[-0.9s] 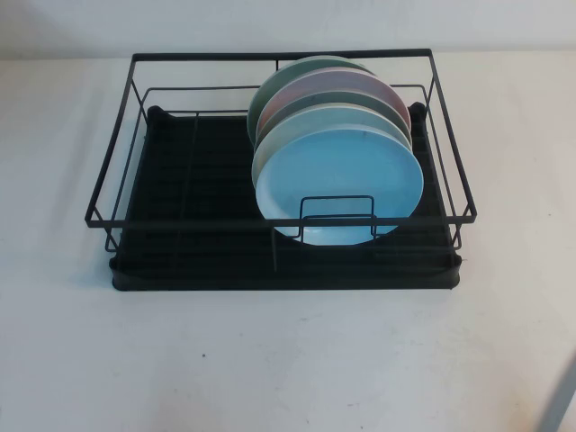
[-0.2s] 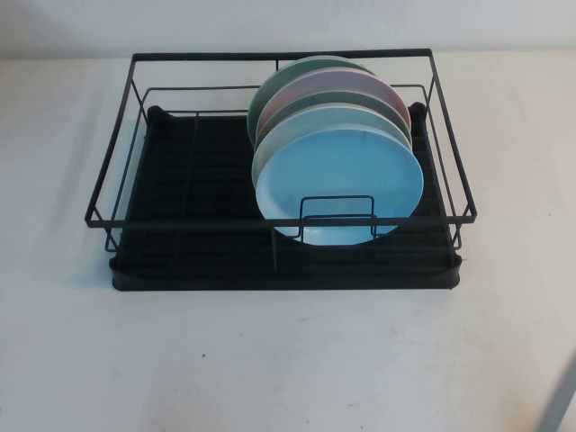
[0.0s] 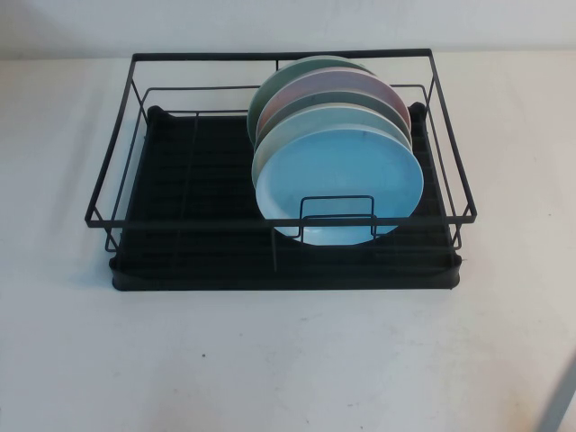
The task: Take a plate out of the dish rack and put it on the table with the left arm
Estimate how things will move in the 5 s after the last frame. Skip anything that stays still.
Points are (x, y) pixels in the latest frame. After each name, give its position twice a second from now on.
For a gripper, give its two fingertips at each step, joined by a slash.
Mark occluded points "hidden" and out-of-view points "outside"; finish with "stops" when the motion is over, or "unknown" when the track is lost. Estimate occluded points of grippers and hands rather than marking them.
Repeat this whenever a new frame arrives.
light blue plate: (339, 185) (339, 185) (339, 185) (339, 185) (339, 185) (339, 185) (339, 185) (339, 185) (339, 185) (330, 167) (328, 76)
robot's left gripper: outside outside outside outside (10, 178)/(10, 178) (184, 161)/(184, 164) (305, 138)/(309, 184) (328, 109)/(334, 149) (335, 121)/(340, 152) (328, 115)/(329, 121) outside

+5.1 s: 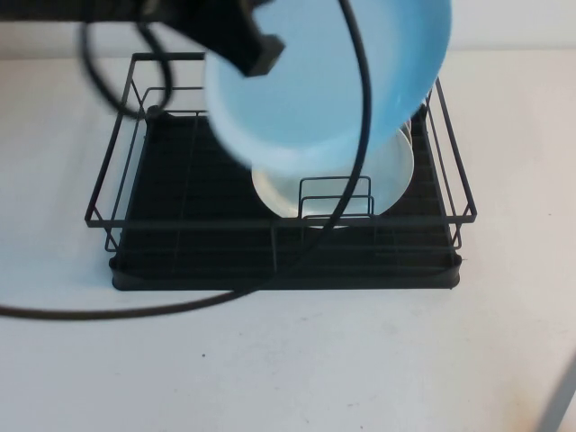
light blue plate: (328, 54) (337, 307) (295, 360) (292, 357) (294, 361) stops
robot's left gripper: outside (283, 292)/(288, 294) (207, 368)/(211, 366) (211, 346)/(235, 341) (181, 299)/(215, 301) (179, 268)/(180, 268) (149, 242)/(150, 242) (50, 257)/(50, 257) (21, 342)/(22, 342) outside/(0, 400) outside

